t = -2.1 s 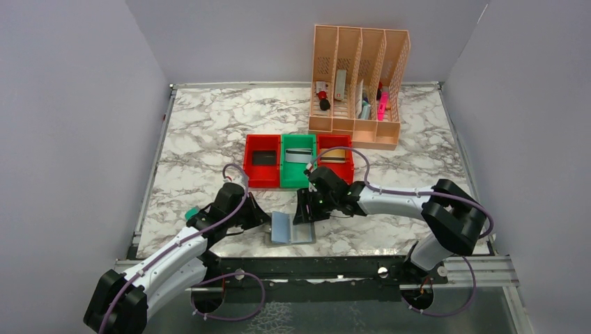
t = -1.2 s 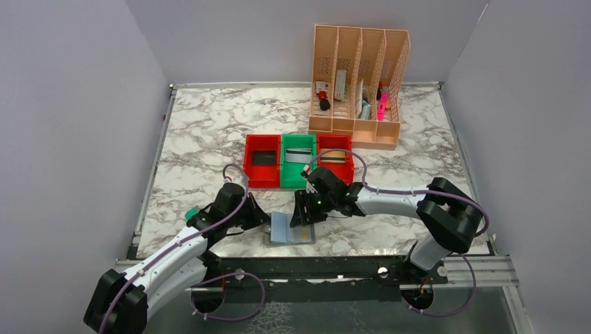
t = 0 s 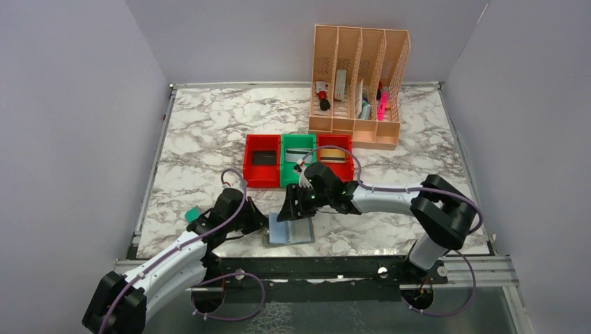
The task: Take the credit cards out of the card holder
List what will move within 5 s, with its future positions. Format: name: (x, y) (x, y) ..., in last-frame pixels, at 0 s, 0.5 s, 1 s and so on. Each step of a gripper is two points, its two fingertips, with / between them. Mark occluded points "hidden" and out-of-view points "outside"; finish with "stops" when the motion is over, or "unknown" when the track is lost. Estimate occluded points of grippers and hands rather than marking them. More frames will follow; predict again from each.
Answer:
robot's left gripper: (271, 222)/(271, 222) (271, 222)/(271, 222) (271, 222)/(271, 222) (271, 221)/(271, 221) (271, 222)/(271, 222) (272, 221)/(272, 221) (274, 226)/(274, 226) (281, 230)/(281, 230) (282, 227)/(282, 227) (278, 229)/(280, 228) (266, 228)/(274, 225)
robot's right gripper: (278, 219)/(288, 218) (291, 221)/(302, 219) (291, 224)/(303, 222) (294, 226)/(305, 224) (293, 227)/(304, 226) (290, 226)/(301, 224) (296, 223)/(309, 221) (308, 218)/(329, 217) (305, 224)/(321, 223) (292, 226)/(305, 225) (293, 228)/(306, 227)

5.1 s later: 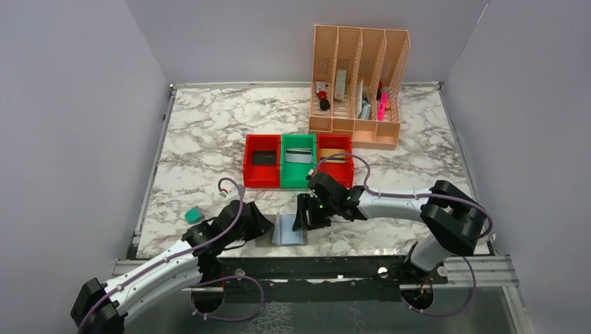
grey card holder with clear sleeves: (282, 230) (274, 231) (272, 232) (273, 232) (272, 232) (270, 233) (264, 233) (265, 230) (287, 218) (292, 210) (288, 215)
robot's left gripper: (264, 228)/(272, 225) (265, 231)/(267, 230) (267, 233)/(268, 232) (265, 233)/(270, 231) (255, 222)/(265, 218) (250, 231)/(257, 227) (253, 231)/(257, 229) (256, 232)/(259, 230) (260, 221)/(270, 217) stops
robot's right gripper: (294, 229)/(306, 228) (290, 230)/(299, 230) (275, 221)/(279, 220) (278, 218)/(286, 217) (290, 226)/(301, 226) (287, 230)/(294, 230) (280, 229)/(281, 229) (277, 227)/(277, 227) (310, 213)/(310, 213) (302, 203)/(302, 203) (303, 207)/(303, 207)

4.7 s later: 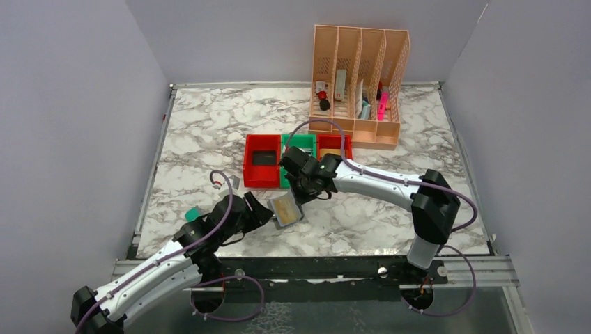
grey card holder with clear sleeves: (286, 210) (289, 219) (289, 232) (295, 234) stops
gold credit card: (285, 210) (287, 220) (281, 234) (285, 236) stops
robot's left gripper: (262, 217)/(272, 213) (263, 218)/(273, 214) (282, 214)/(284, 214) (280, 225)/(282, 225) (275, 229)/(281, 228) (269, 230)/(279, 229) (267, 223)/(267, 223) (275, 221)/(278, 221) (276, 228)/(277, 228) stops
robot's right gripper: (299, 202)/(299, 202) (300, 211)/(300, 211) (308, 226)/(308, 226) (314, 230)/(321, 228) (286, 225)/(291, 223) (290, 236)/(295, 235) stops

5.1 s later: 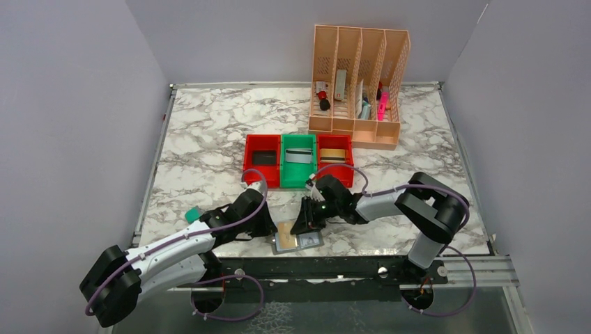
gold credit card: (287, 236) (289, 236) (294, 235) (293, 236) (292, 237) (295, 236) (298, 235) (299, 234) (299, 234) (302, 233) (307, 224)
robot's left gripper: (276, 230)/(277, 230) (276, 231)/(277, 231) (275, 232)/(277, 232) (287, 222)/(291, 222) (287, 234)/(288, 234) (286, 234)/(287, 234) (287, 234)/(288, 234) (288, 234)/(289, 234) (288, 234)/(289, 234) (288, 232)/(288, 232) (285, 227)/(285, 227)
robot's right gripper: (291, 233)/(294, 233) (293, 233)/(293, 233) (299, 232)/(299, 232) (297, 233)/(298, 233) (297, 233)/(298, 234) (298, 231)/(298, 231) (304, 231)/(304, 231) (302, 232)/(304, 233) (299, 235)/(300, 235) (303, 233)/(303, 233) (307, 224)/(307, 224)

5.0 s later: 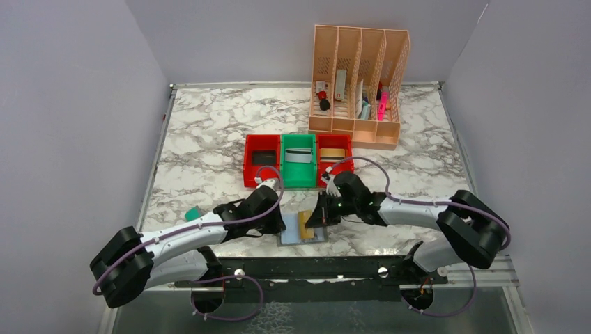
gold credit card: (307, 225) (312, 209) (331, 177) hidden hidden hidden hidden hidden hidden hidden (333, 152)
robot's left gripper: (285, 227)/(285, 227) (282, 224)/(284, 224) (275, 223)/(284, 223) (268, 221)/(287, 220) (263, 224)/(286, 222) (263, 225)/(286, 223) (262, 225)/(285, 224) (262, 225)/(285, 224) (263, 225)/(285, 223) (263, 224)/(286, 223) (275, 215)/(296, 214)
robot's right gripper: (307, 225)/(307, 225) (313, 210)/(313, 210) (331, 178)/(331, 178) (339, 159)/(339, 159) (338, 151)/(338, 151) (334, 145)/(334, 145) (335, 147)/(335, 147) (332, 152)/(333, 149) (329, 155)/(334, 149) (329, 146)/(345, 135) (325, 196)/(338, 194)

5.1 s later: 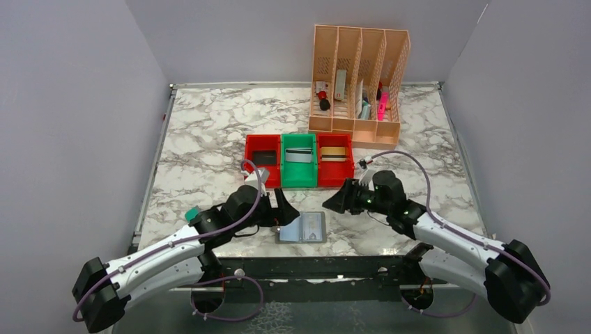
robot's left gripper: (280, 213)/(299, 213) (292, 222)/(303, 222) (301, 222)/(309, 223) (300, 229)/(305, 230) (301, 230)/(304, 230) (300, 229)/(305, 230) (300, 229)/(305, 229) (299, 229)/(303, 229) (299, 229)/(303, 229) (301, 228)/(302, 228) (299, 226)/(299, 226)
robot's right gripper: (323, 204)/(333, 204) (315, 231)/(319, 231) (313, 226)/(317, 226) (313, 224)/(317, 225) (313, 222)/(317, 223) stops

